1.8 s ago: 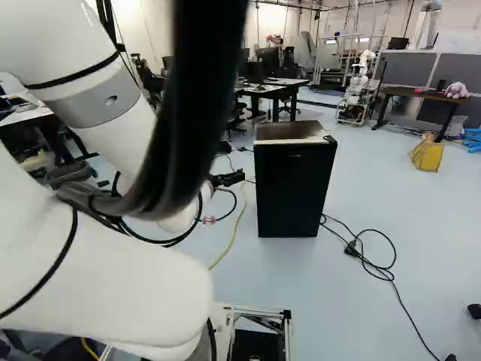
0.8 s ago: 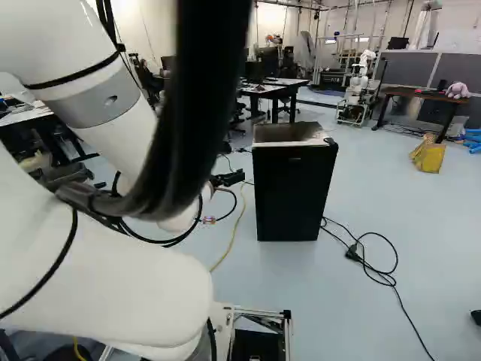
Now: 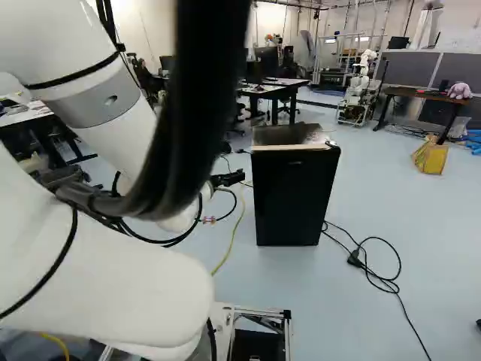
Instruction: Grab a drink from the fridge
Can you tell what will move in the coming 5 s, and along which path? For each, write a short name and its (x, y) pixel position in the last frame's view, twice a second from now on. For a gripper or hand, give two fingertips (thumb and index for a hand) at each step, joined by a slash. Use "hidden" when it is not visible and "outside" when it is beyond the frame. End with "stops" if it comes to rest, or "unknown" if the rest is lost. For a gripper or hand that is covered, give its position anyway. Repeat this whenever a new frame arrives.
gripper: (204, 160)/(243, 173) (204, 160)/(243, 173) (204, 160)/(243, 173) (204, 160)/(243, 173) (204, 160)/(243, 173) (210, 160)/(247, 172) (218, 161)/(252, 173) (226, 163)/(257, 174) (233, 162)/(262, 173) (236, 161)/(265, 171) (238, 162)/(266, 171)

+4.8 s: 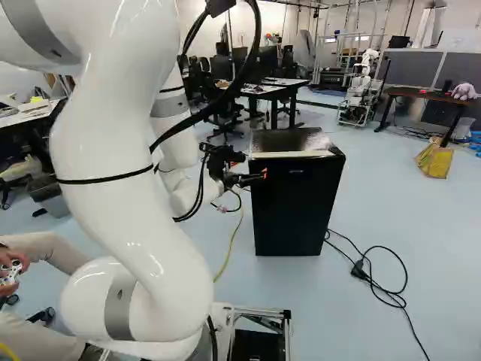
gripper: (238, 160)/(266, 170) (239, 166)/(267, 174) (240, 170)/(266, 178) (239, 170)/(265, 178) (240, 169)/(265, 177) (242, 168)/(267, 175) (244, 166)/(268, 174) (247, 165)/(271, 174) (250, 164)/(272, 175) (253, 164)/(274, 176) (256, 163)/(276, 177)

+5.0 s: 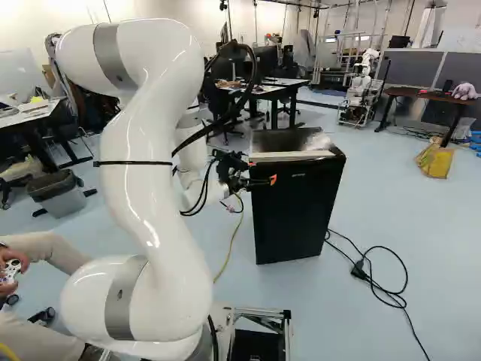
black mini fridge door: (294, 209) (295, 212) (296, 215) (297, 217) (302, 221) (307, 225) (313, 229) (323, 233) (332, 237) (342, 239) (351, 240)
gripper: (256, 163)/(276, 177) (257, 170)/(279, 185) (259, 177)/(282, 192) (260, 183)/(285, 200) (273, 193)/(297, 214) (287, 202)/(310, 228) (300, 211)/(322, 242) (320, 219)/(341, 256) (342, 226)/(360, 269) (365, 230)/(381, 277) (388, 235)/(402, 284)

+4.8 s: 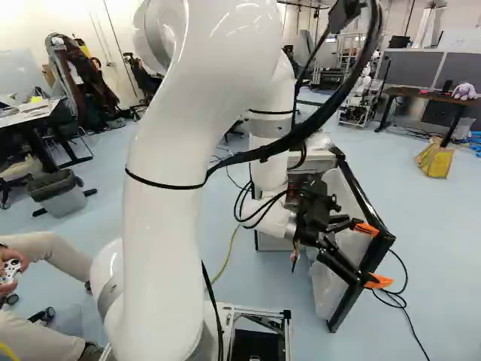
black mini fridge door: (347, 240) (356, 241) (361, 241) stops
gripper: (379, 233)/(394, 281) (403, 238)/(415, 288) (426, 243)/(436, 295) (433, 248)/(442, 304) (423, 253)/(438, 312) (400, 240)/(420, 292) (374, 223)/(399, 266) (347, 206)/(378, 241) (343, 199)/(375, 232) (346, 196)/(378, 229) (349, 194)/(382, 226)

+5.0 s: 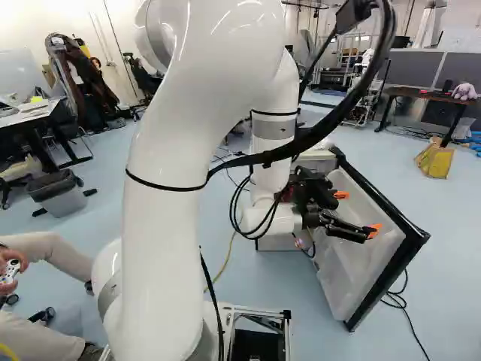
black mini fridge door: (362, 241) (362, 241) (362, 241) (362, 241) (362, 241) (363, 241) (367, 240) (371, 240) stops
gripper: (349, 194)/(382, 226) (354, 193)/(386, 223) (358, 191)/(391, 221) (363, 191)/(395, 220) (368, 191)/(399, 220) (372, 190)/(403, 220) (376, 189)/(407, 219) (379, 188)/(411, 218) (372, 188)/(405, 217) (352, 185)/(386, 213) (323, 181)/(359, 203)

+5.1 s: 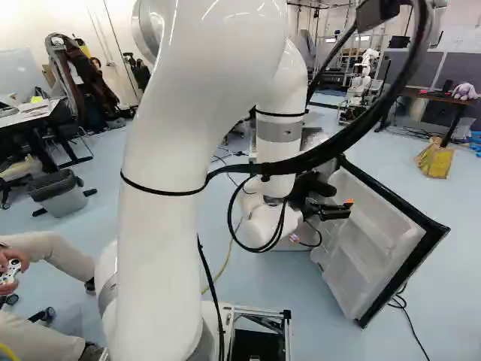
gripper: (317, 180)/(353, 201) (292, 179)/(331, 191) (271, 185)/(312, 191) (263, 191)/(302, 193) (262, 196)/(300, 197) (262, 200)/(299, 200) (264, 203)/(300, 203) (265, 205)/(301, 205) (266, 205)/(301, 205) (267, 203)/(300, 203) (267, 201)/(300, 201)
hand on the left: (6, 278)/(18, 281) (6, 281)/(19, 285) (11, 276)/(27, 286) (14, 276)/(29, 286) (14, 278)/(30, 289) (15, 281)/(31, 292) (16, 287)/(31, 295) stops
hand on the right: (6, 266)/(22, 272) (8, 269)/(24, 273) (15, 271)/(31, 275) (17, 271)/(33, 275) (17, 271)/(34, 275) (18, 274)/(35, 278) (19, 278)/(36, 282) (21, 282)/(37, 286) stops

